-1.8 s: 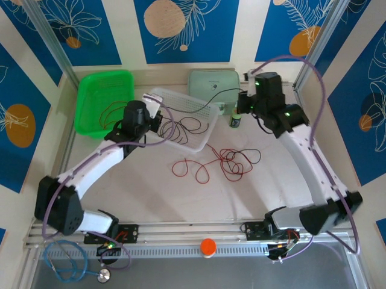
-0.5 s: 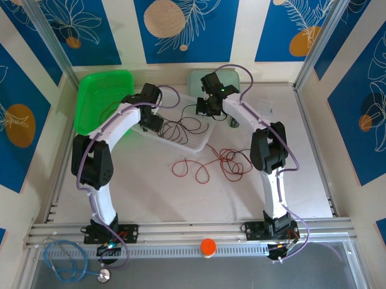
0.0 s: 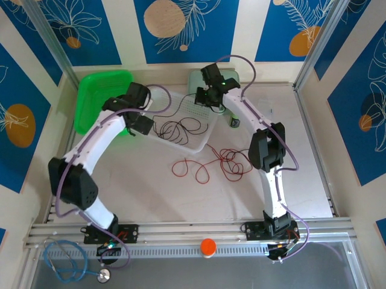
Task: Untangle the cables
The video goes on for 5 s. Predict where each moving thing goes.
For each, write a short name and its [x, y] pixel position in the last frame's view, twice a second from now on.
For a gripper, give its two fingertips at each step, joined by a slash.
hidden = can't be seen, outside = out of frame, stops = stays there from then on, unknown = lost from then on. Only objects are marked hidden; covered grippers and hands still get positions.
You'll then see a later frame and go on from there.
black cable: [176, 110] [176, 126] [176, 128] [176, 128] [176, 128] [176, 128] [176, 128] hidden [176, 128] stops
red cable: [221, 165] [221, 165] [221, 165] [221, 165] [221, 165] [221, 164] [227, 155] [239, 134] [241, 122] [236, 107] [221, 82]
black cable: [242, 160] [242, 160] [242, 160] [242, 160] [242, 160] [242, 160] [242, 160] [241, 158] [240, 158] [238, 155] [236, 154]
red cable: [209, 164] [209, 164] [209, 164] [209, 164] [209, 164] [209, 164] [213, 164] [221, 162] stops
robot's left gripper: [126, 117]/[144, 127] [122, 109]/[145, 119] [146, 136]/[165, 146] [198, 154]/[213, 165] [230, 167]/[240, 177] [240, 171]/[240, 171] [250, 133]/[250, 134] [243, 112]/[243, 112] [239, 104]/[239, 104] [231, 94]/[231, 94] [215, 74]/[215, 74]
robot's right gripper: [201, 102]/[201, 102] [190, 120]/[197, 121] [201, 109]/[211, 110] [245, 146]/[253, 149] [268, 148]/[274, 153] [270, 149]/[276, 154] [259, 150]/[266, 156] [229, 148]/[240, 149] [239, 137]/[248, 139] [239, 137]/[240, 138] [237, 143]/[241, 145]

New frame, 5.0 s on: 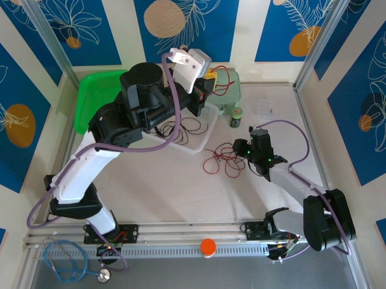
red cable: [221, 82] [210, 78] [122, 90] [118, 100] [114, 110] [111, 116] stops
black cable: [236, 154] [236, 154] [236, 154] [236, 154] [236, 154] [236, 153] [235, 153] [235, 153] [229, 132] [220, 137] [218, 138]
robot's left gripper: [215, 74]/[215, 74] [206, 70]/[206, 70] [132, 62]/[132, 62] [104, 88]/[104, 88] [106, 106]/[109, 104] [103, 103]/[115, 96] [117, 98]/[132, 93] [131, 111]/[147, 110] [154, 119]/[170, 121] [201, 135]/[212, 145] [209, 141]/[220, 149]
robot's right gripper: [237, 143]/[241, 145] [231, 129]/[245, 126] [226, 140]/[241, 137] [224, 148]/[239, 146] [226, 155]/[242, 156] [230, 157]/[245, 163] [236, 157]/[247, 164] [240, 156]/[240, 156] [239, 130]/[240, 130] [230, 136]/[230, 136] [226, 136]/[227, 136]

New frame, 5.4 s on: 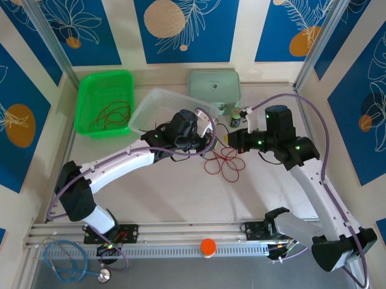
black cable: [216, 139] [211, 134] [213, 120] [215, 118] [215, 118] [214, 118] [213, 115] [210, 109] [205, 102] [197, 94] [194, 93]
robot's left gripper: [217, 142]/[217, 142] [208, 132]/[208, 132] [213, 101]/[213, 102] [214, 100]/[214, 100] [214, 99]/[214, 99] [219, 104]/[219, 104] [219, 97]/[219, 97] [218, 95]/[218, 96] [210, 89]/[210, 89] [158, 66]/[158, 66] [147, 75]/[148, 75]
robot's right gripper: [225, 137]/[226, 137] [217, 137]/[218, 137] [205, 154]/[215, 149] [211, 153]/[223, 143] [227, 131]/[237, 120] [213, 117]/[207, 107] [201, 129]/[194, 123] [192, 134]/[189, 130] [195, 131]/[196, 130] [224, 129]/[224, 129] [225, 128]/[226, 128]

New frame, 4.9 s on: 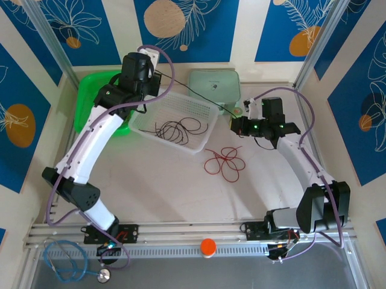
black cable: [196, 95] [186, 89] [181, 105] [176, 122] [175, 125] stops
red cable: [224, 162] [224, 162] [224, 162] [224, 162] [224, 162] [224, 162] [226, 152] [227, 140] [231, 133] [227, 131] [228, 135]
red cable: [225, 162] [225, 162] [225, 162] [225, 162] [225, 162] [225, 162] [225, 158] [226, 152] stops
robot's left gripper: [149, 74]/[149, 74] [153, 91]/[153, 91] [153, 109]/[153, 109] [149, 113]/[161, 113] [151, 102]/[167, 102] [168, 111]/[185, 116] [170, 117]/[187, 122] [177, 124]/[194, 131] [194, 138]/[209, 145] [206, 138]/[219, 145] [216, 132]/[216, 132]
robot's right gripper: [230, 126]/[231, 126] [200, 124]/[200, 124] [192, 122]/[201, 123] [194, 109]/[209, 110] [230, 150]/[242, 154] [236, 167]/[242, 169] [234, 165]/[238, 167] [235, 153]/[235, 153] [247, 131]/[247, 131] [243, 133]/[244, 133] [245, 134]/[245, 134]

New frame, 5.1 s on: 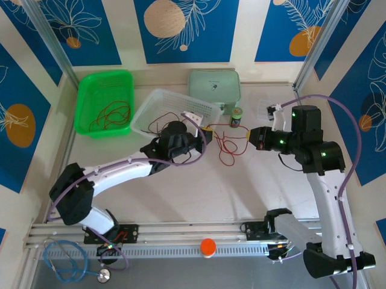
red cable: [229, 136] [185, 122] [188, 117] [167, 103] [145, 89] [134, 88] [118, 92] [111, 102] [111, 111] stops
red cable: [226, 150] [226, 150] [226, 150] [226, 150] [226, 150] [226, 150] [226, 150] [226, 150] [226, 150] [228, 150] [231, 138]
robot's left gripper: [213, 131]/[213, 131] [170, 116]/[171, 116] [167, 100]/[167, 100] [155, 85]/[155, 85] [123, 65]/[124, 65] [99, 66]/[100, 66] [87, 63]/[87, 63] [97, 107]/[98, 107] [92, 101]/[108, 96] [92, 87]/[114, 82] [133, 105]/[154, 108]
robot's right gripper: [249, 134]/[249, 134] [263, 135]/[263, 135] [210, 151]/[222, 150] [181, 153]/[196, 147] [199, 150]/[216, 149] [202, 152]/[219, 154] [213, 163]/[230, 166] [224, 168]/[241, 173] [230, 155]/[243, 160] [234, 159]/[237, 160] [238, 150]/[238, 151]

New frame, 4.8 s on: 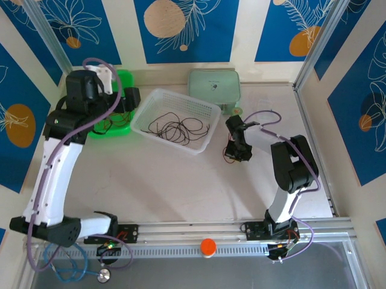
red cable: [231, 149] [232, 122] [214, 132] [212, 131] [212, 132] [209, 134] [200, 141] [184, 130] [142, 107] [127, 87] [108, 85]
robot's left gripper: [112, 92]/[136, 92] [172, 122]/[189, 128] [196, 127]/[211, 132] [196, 123]/[207, 127] [201, 120]/[201, 120] [175, 115]/[175, 115] [154, 100]/[154, 100] [156, 70]/[156, 70] [119, 43]/[120, 43] [93, 16]/[93, 16] [68, 14]/[68, 14]
robot's right gripper: [236, 159]/[236, 159] [239, 135]/[240, 135] [226, 141]/[226, 141] [224, 140]/[224, 140] [225, 140]/[225, 140] [236, 141]/[236, 141] [230, 152]/[230, 152] [215, 153]/[215, 153] [205, 157]/[217, 153] [212, 156]/[224, 153] [217, 158]/[230, 156]

